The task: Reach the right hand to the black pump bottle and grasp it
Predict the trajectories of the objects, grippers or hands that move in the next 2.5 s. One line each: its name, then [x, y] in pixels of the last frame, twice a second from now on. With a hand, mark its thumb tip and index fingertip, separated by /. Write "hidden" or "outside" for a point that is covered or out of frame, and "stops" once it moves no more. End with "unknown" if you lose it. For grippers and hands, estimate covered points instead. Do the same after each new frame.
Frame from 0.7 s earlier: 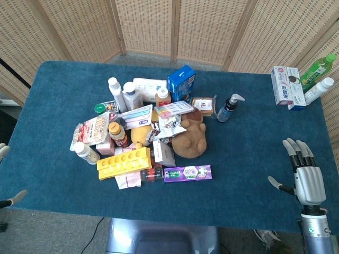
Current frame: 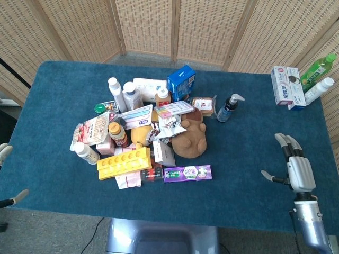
left robot hand: [28, 190]/[12, 147] [30, 188]/[15, 145] [31, 186]/[16, 143] [31, 184]/[16, 142] stops
right robot hand: [262, 171]/[275, 134] [251, 145]/[265, 113] [243, 125]/[259, 96] [232, 116]/[248, 89] [225, 110]/[238, 91] [227, 106]/[238, 95]

